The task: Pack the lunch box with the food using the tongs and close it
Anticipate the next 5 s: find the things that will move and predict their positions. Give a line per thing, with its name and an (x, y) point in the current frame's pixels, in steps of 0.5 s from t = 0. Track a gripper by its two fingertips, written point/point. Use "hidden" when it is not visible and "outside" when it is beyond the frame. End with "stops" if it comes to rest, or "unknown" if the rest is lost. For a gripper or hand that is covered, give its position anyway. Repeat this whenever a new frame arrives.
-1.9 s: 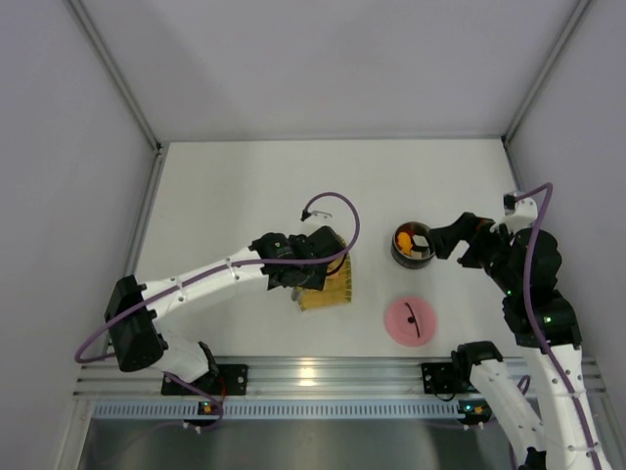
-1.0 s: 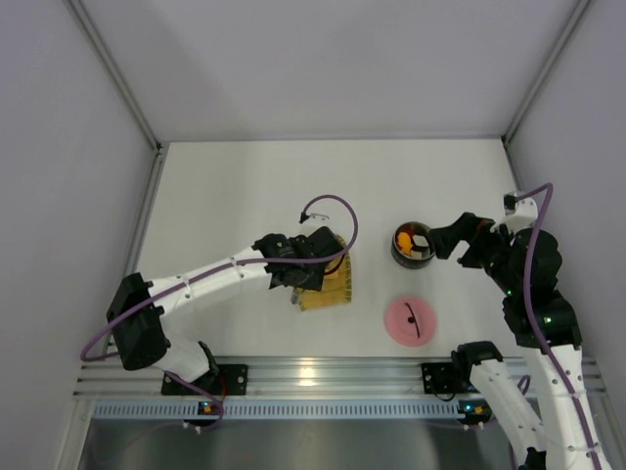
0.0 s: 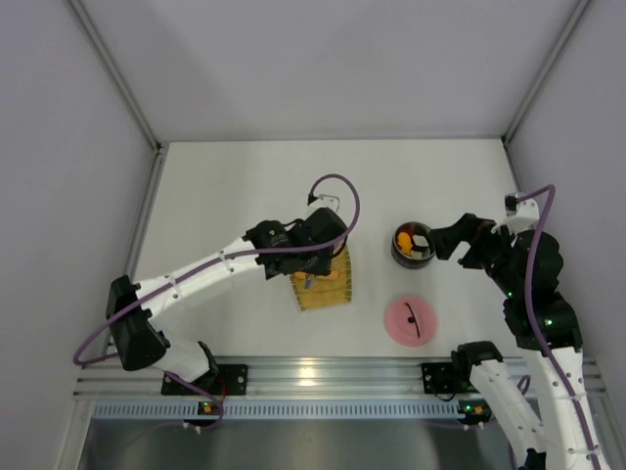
metal tongs: (326, 260) (374, 241) (398, 245) (397, 245) (378, 247) (336, 256) (311, 277) (300, 285) (302, 282) (303, 279) (302, 275)
brown and white meat piece: (338, 244) (394, 221) (420, 231) (423, 236) stops
robot's left gripper: (315, 262)/(325, 264) (369, 246)/(380, 249) (390, 249)/(400, 252) (388, 249)/(402, 253) (387, 247)/(401, 252) (313, 261)/(330, 265) (288, 291)/(304, 294) (285, 293)/(303, 296) (291, 290)/(309, 292) (290, 284)/(308, 286) (292, 279)/(310, 281)

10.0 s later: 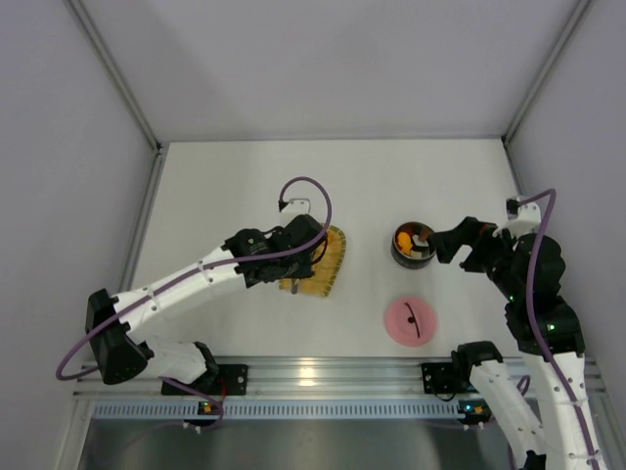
metal tongs: (306, 261) (304, 265) (303, 270) (304, 272) (304, 267) (324, 260) (368, 258) (385, 261) (390, 260) (385, 251) (378, 240)
dark brown food piece: hidden hidden hidden hidden hidden (353, 236) (401, 242) (418, 250) stops
robot's left gripper: (299, 266)/(307, 266) (290, 270)/(308, 271) (291, 276)/(308, 277) (292, 280)/(305, 281) (293, 273)/(305, 274) (312, 263)/(324, 267) (356, 258)/(366, 264) (372, 262)/(381, 267) (376, 260)/(385, 266) (374, 259)/(390, 268) (366, 246)/(383, 255)

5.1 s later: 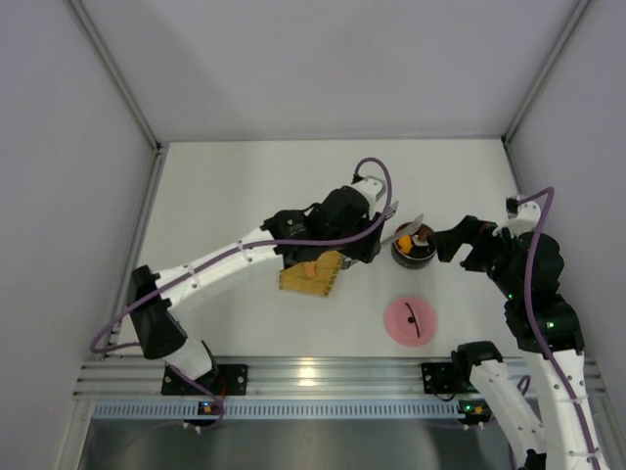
metal tongs: (378, 239) (326, 239) (319, 251) (315, 259) (313, 262) (310, 263) (311, 266) (311, 254) (309, 253) (309, 260) (311, 262)
robot's left gripper: (360, 241)/(378, 250) (294, 260)/(316, 264) (294, 263)/(314, 266) (301, 261)/(320, 263) (302, 265)/(317, 267) (301, 268)/(316, 269) (302, 272)/(315, 273) (306, 259)/(315, 260) (298, 259)/(316, 261) (297, 268)/(314, 270) (301, 268)/(316, 270)

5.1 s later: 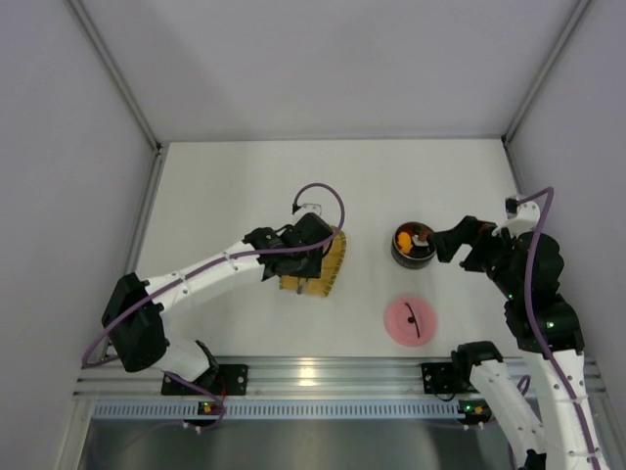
metal tongs: (312, 262) (309, 262) (307, 261) (307, 262) (308, 269) (312, 266) (326, 255) (355, 246) (391, 253) (398, 258) (388, 252)
round orange food piece: hidden hidden (320, 244) (320, 244) (320, 244) (322, 242) (339, 233) (372, 224) (409, 236) (415, 243) (418, 246)
robot's left gripper: (301, 268)/(316, 270) (302, 270)/(315, 271) (302, 267)/(314, 268) (296, 268)/(315, 269) (299, 275)/(314, 276) (303, 274)/(315, 275) (308, 260)/(320, 261) (343, 248)/(355, 251) (378, 255)/(390, 260) (384, 259)/(399, 265) (383, 255)/(400, 263)

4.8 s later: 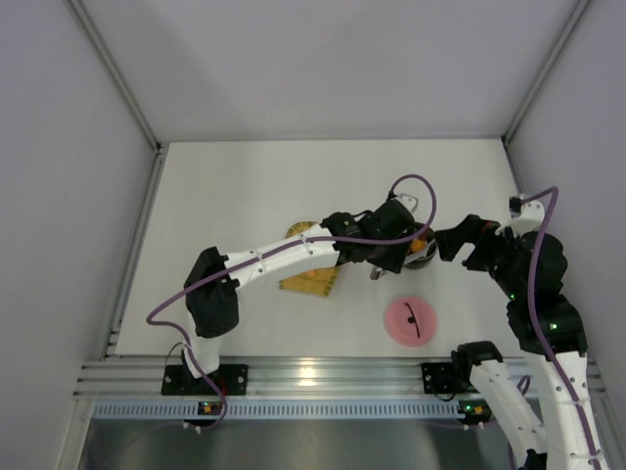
metal tongs: (399, 258) (366, 242) (307, 274) (293, 294) (297, 298) (302, 298) (304, 293) (308, 287) (316, 278) (357, 254) (390, 253)
orange salmon slice: (311, 265) (311, 265) (311, 265) (311, 265) (312, 265) (314, 264) (315, 263) (320, 259) (331, 249) (376, 229) (411, 234)
robot's left gripper: (383, 257)/(401, 265) (362, 239)/(381, 246) (282, 288)/(301, 291) (277, 304)/(295, 305) (285, 303)/(303, 304) (291, 301)/(308, 302) (296, 298)/(309, 298) (300, 291)/(311, 292) (302, 286)/(314, 287) (347, 257)/(359, 259) (379, 255)/(391, 258)

